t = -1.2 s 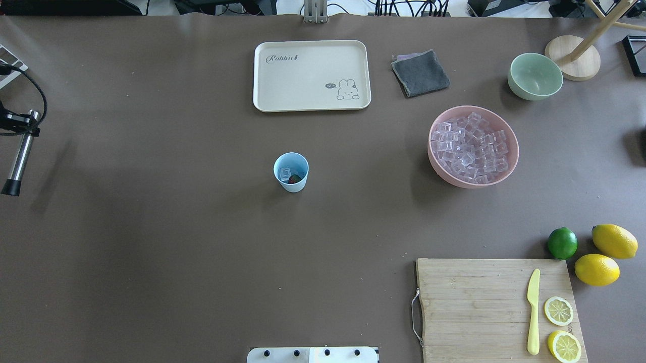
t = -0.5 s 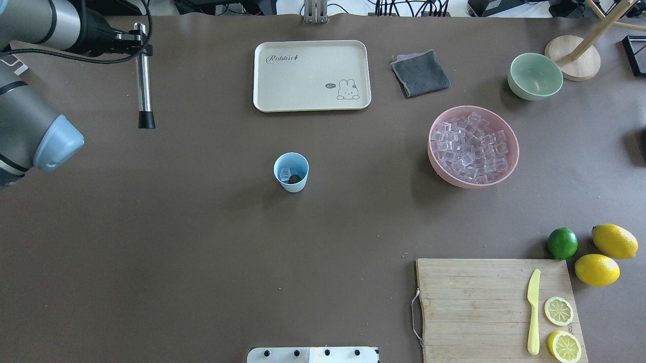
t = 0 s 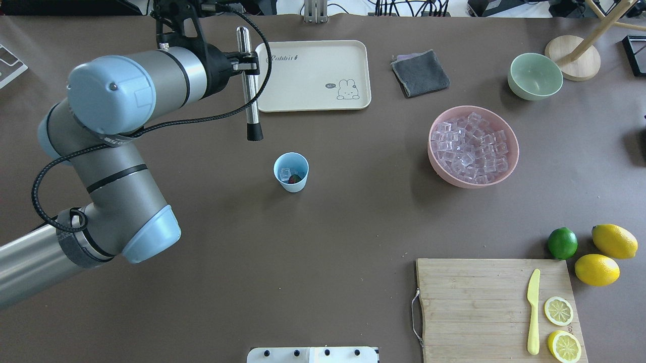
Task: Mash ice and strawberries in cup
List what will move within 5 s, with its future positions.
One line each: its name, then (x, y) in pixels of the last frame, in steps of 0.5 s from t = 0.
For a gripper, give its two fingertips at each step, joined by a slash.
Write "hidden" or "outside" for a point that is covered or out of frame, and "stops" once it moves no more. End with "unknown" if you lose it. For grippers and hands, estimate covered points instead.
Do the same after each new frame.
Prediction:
steel muddler with black tip: (248, 85) (258, 92) (268, 99) (277, 111) (284, 127) (289, 131) (291, 128) (294, 124) (293, 133) (291, 108) (279, 68)
robot's left gripper: (237, 56)/(250, 56) (238, 33)/(252, 33) (259, 68)/(273, 70) (267, 84)/(281, 86) (277, 104)/(291, 106) (280, 117)/(293, 119) (292, 97)/(306, 100) (289, 99)/(303, 102) (286, 107)/(299, 110) (286, 108)/(299, 110) (273, 39)/(286, 41)

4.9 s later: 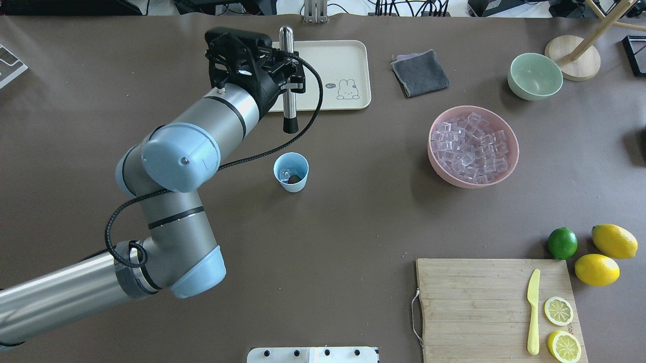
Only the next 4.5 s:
steel muddler with black tip: (289, 81) (198, 82) (92, 111) (10, 137) (7, 158) (16, 172) stops
robot's left gripper: (280, 54)/(294, 56) (196, 9)/(209, 10) (69, 58)/(80, 58) outside/(10, 122) outside outside/(12, 133) outside outside outside outside

